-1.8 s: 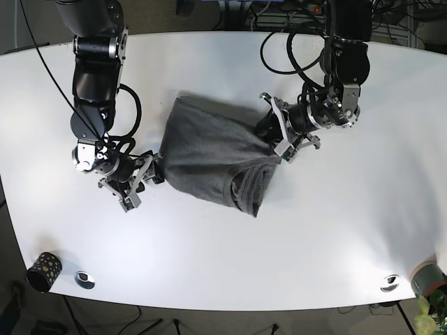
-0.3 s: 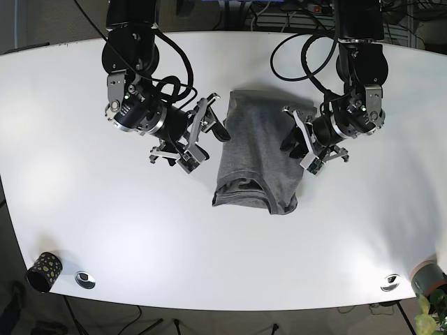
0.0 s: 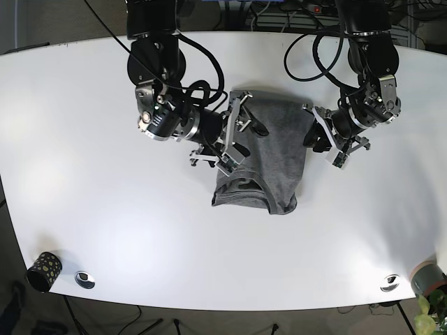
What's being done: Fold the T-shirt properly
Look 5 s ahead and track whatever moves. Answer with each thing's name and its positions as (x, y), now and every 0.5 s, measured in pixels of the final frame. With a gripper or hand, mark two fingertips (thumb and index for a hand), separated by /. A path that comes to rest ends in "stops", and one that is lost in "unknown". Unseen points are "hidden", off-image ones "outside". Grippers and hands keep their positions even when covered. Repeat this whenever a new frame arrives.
grey folded T-shirt: (262, 152) (254, 154) (249, 154) (249, 154) (250, 154) (276, 158) (305, 163) (368, 158) (417, 146) (433, 136) (436, 133)
robot's left gripper: (313, 151)/(306, 147) (302, 140)/(295, 137) (301, 140)/(294, 136) (305, 155)/(298, 150) (285, 186)/(259, 176) (249, 169)/(225, 157) (280, 164)/(258, 154) (371, 157)/(351, 147) (438, 135)/(419, 128) outside/(438, 121) (445, 159)/(425, 150)
robot's right gripper: (257, 137)/(239, 154) (260, 139)/(245, 152) (225, 142)/(209, 154) (192, 153)/(176, 162) (187, 148)/(172, 159) (185, 156)/(169, 166) (180, 160)/(164, 169) (173, 165)/(156, 175) stops

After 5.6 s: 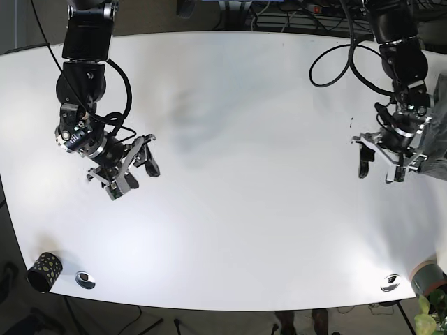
black T-shirt: hidden hidden hidden hidden hidden (270, 256) (255, 204) (249, 193) (236, 177) (232, 180) (231, 178)
hand on the left: outside outside outside outside outside (130, 302)/(125, 287) (141, 184)/(135, 157) (176, 207)/(155, 182) (126, 155)/(113, 135) (116, 141)/(102, 113) (188, 102)/(163, 75)
hand on the right: outside outside outside outside outside outside outside (322, 263)/(336, 244) (328, 237)/(351, 221) (326, 247)/(348, 231) (326, 250)/(348, 234)
robot's left gripper: (394, 181)/(370, 176) (357, 168)/(332, 164) (336, 118)/(309, 113) (336, 64)/(308, 59) (330, 14)/(303, 9) outside outside outside outside (329, 6)/(305, 0) (333, 31)/(305, 25)
robot's right gripper: (157, 173)/(139, 183) (138, 177)/(118, 185) (128, 128)/(108, 134) (136, 59)/(116, 67) (141, 3)/(121, 11) outside outside outside outside outside outside

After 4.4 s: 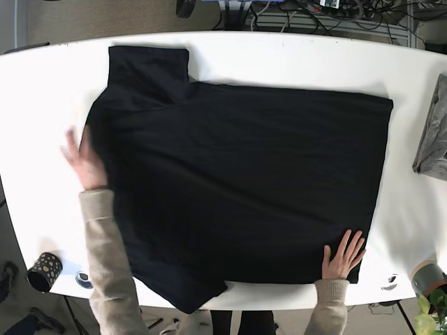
grey folded T-shirt: (439, 130) (439, 130) (439, 130) (439, 130) (439, 130) (439, 130) (440, 131) (439, 149) (431, 237) (362, 325) hidden
hand on the left: (98, 155)/(87, 126) (188, 84)/(163, 58) (186, 173)/(166, 142) (174, 222)/(145, 201) (182, 275)/(149, 265) (244, 286)/(223, 269) outside outside outside outside outside
hand on the right: (326, 246)/(349, 230) (326, 248)/(348, 233) (325, 257)/(349, 239) (327, 260)/(348, 241) (323, 281)/(337, 260) (330, 276)/(340, 271) (382, 205)/(395, 198) (423, 165)/(437, 157) (413, 246)/(425, 246) outside outside
robot's left gripper: (329, 3)/outside (332, 25)/(305, 19) (334, 43)/(306, 37) (337, 56)/(303, 52) (353, 72)/(321, 70) (359, 82)/(327, 81) (361, 89)/(329, 88) (362, 87)/(331, 86) (371, 96)/(339, 97) (387, 95)/(357, 99) (405, 95)/(386, 108)
robot's right gripper: outside outside (102, 18)/(82, 21) (102, 41)/(84, 43) (116, 57)/(90, 59) (140, 66)/(117, 67) (156, 65)/(135, 65) (168, 61)/(147, 62) (170, 59)/(155, 60) (164, 52)/(163, 52) (164, 52)/(163, 52)

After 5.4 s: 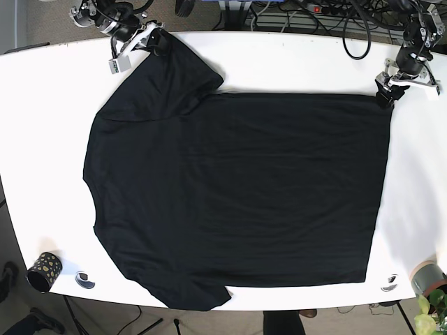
black T-shirt: (228, 183) (228, 183) (229, 177) (229, 168) (232, 158) (235, 156) (232, 166) (233, 181) (235, 188) (236, 192) (237, 195)
robot's left gripper: (403, 88)/(386, 102) (394, 102)/(383, 112) (385, 106)/(385, 106) (388, 109)/(388, 109) (396, 79)/(396, 79) (389, 107)/(388, 107) (384, 155)/(383, 155) (388, 170)/(388, 171) (391, 182)/(390, 182) (397, 175)/(396, 175) (399, 179)/(384, 185)
robot's right gripper: (164, 53)/(163, 53) (163, 55)/(163, 55) (162, 61)/(162, 61) (151, 48)/(150, 48) (150, 20)/(150, 20) (148, 52)/(148, 52) (140, 104)/(139, 104) (134, 144)/(134, 144) (134, 168)/(134, 168) (130, 187)/(130, 187) (139, 192)/(119, 193)

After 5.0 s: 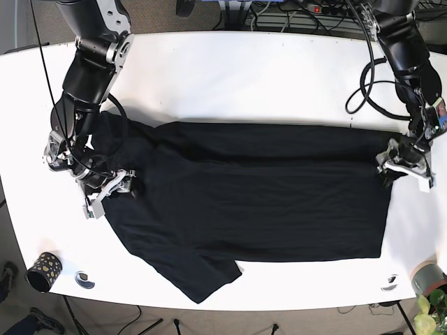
black T-shirt: (237, 195) (237, 195) (237, 195) (237, 195) (241, 194) (243, 192) (244, 191) (244, 191) (244, 191) (245, 188) (242, 170)
robot's left gripper: (399, 179)/(384, 185) (407, 184)/(379, 187) (410, 157)/(380, 157) (392, 162)/(363, 161) (399, 159)/(371, 157) (401, 160)/(373, 158) (412, 168)/(381, 169) (416, 155)/(384, 158) (415, 149)/(385, 153) (406, 151)/(404, 151) (398, 123)/(397, 122)
robot's right gripper: (139, 192)/(119, 193) (125, 167)/(97, 172) (127, 121)/(98, 132) (126, 131)/(110, 135) (101, 145)/(93, 147) (100, 144)/(75, 150) (120, 120)/(94, 124) (122, 126)/(99, 128) (114, 125)/(112, 125) (112, 124)/(110, 124) (103, 103)/(101, 103)

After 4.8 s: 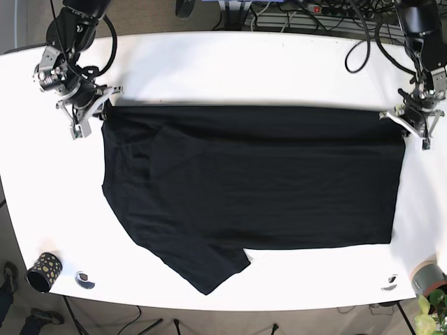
black T-shirt: (244, 183) (239, 150) (237, 130) stops
robot's left gripper: (402, 135)/(401, 135) (401, 100)/(400, 100) (405, 85)/(403, 85) (410, 95)/(384, 88) (415, 115)/(392, 110) (419, 154)/(395, 151) (414, 180)/(391, 178) (413, 178)/(390, 176) (409, 173)/(386, 171) (410, 184)/(381, 188) (402, 192)/(375, 199)
robot's right gripper: (108, 115)/(107, 115) (95, 80)/(93, 80) (98, 54)/(96, 54) (111, 51)/(83, 56) (103, 87)/(75, 90) (110, 137)/(83, 140) (117, 180)/(94, 182) (127, 189)/(106, 189) (147, 191)/(127, 191) (139, 187)/(138, 187) (139, 187)/(138, 187)

